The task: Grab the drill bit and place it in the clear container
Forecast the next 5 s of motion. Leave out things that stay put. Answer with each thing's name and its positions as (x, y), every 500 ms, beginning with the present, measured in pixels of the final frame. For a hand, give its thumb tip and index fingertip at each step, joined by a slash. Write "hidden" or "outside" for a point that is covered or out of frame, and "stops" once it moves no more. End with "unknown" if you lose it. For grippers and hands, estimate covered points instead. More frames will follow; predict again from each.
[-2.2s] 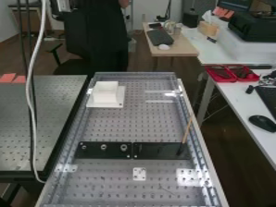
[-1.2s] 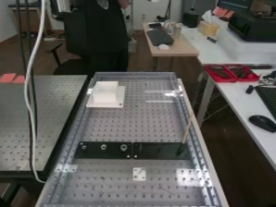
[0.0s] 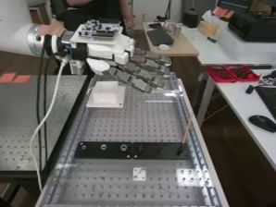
five-fingered robot hand: (90, 91)/(170, 62) (122, 101)/(170, 98) (135, 120)/(171, 121) (141, 130)/(173, 130) (148, 133)/(172, 134) (154, 137)/(170, 139) (158, 139)/(169, 140) (159, 140)/(168, 141) stops
human hand in black glove on the left: outside (125, 7)/(133, 8) (126, 13)/(135, 14) (128, 16)/(137, 17) (131, 18)/(139, 19) (133, 20)/(141, 22) (135, 22)/(144, 23) (137, 23)/(145, 24) stops
bare human hand on the right: (135, 23)/(132, 29) (140, 39)/(138, 45) (138, 45)/(135, 51) (137, 46)/(134, 52) stops

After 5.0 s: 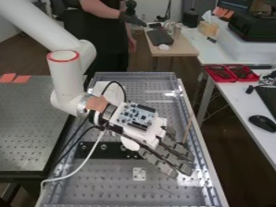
five-fingered robot hand: (161, 142)/(169, 141) (161, 142)/(167, 142) (161, 142)/(166, 142) (161, 142)/(165, 142) (161, 142)/(165, 142) (161, 140)/(166, 140) (162, 137)/(167, 136) (159, 107)/(164, 106) (154, 76)/(160, 74) (153, 65)/(158, 62) (154, 66)/(159, 64)
human hand in black glove on the left: (138, 24)/(145, 25) (138, 24)/(146, 26) (139, 24)/(146, 26) (139, 25)/(146, 27) (139, 24)/(146, 26) (139, 22)/(146, 24) (139, 19)/(147, 20) outside outside (137, 3)/(145, 1) (137, 4)/(145, 3)

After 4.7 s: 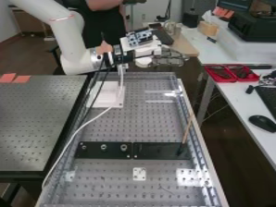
thin metal drill bit: (156, 68) (157, 69) hidden hidden hidden hidden hidden (152, 91) stops
five-fingered robot hand: (154, 65)/(158, 63) (154, 67)/(159, 65) (155, 82)/(159, 81) (155, 88)/(160, 87) (153, 88)/(167, 84) (151, 87)/(173, 80) (149, 87)/(175, 78) (143, 87)/(176, 78) (133, 76)/(171, 64) (123, 58)/(164, 43) (120, 55)/(162, 37)
human hand in black glove on the left: (137, 3)/(145, 1) (137, 6)/(145, 4) (138, 11)/(146, 11) (138, 13)/(146, 14) (137, 13)/(146, 14) (136, 12)/(147, 13) (135, 12)/(147, 13) (132, 7)/(142, 7) outside outside outside

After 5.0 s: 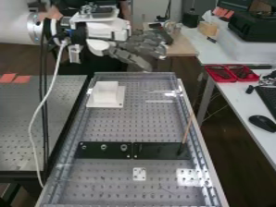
five-fingered robot hand: (120, 55)/(162, 37) (119, 54)/(163, 35) (119, 53)/(163, 34) (119, 53)/(163, 34) stops

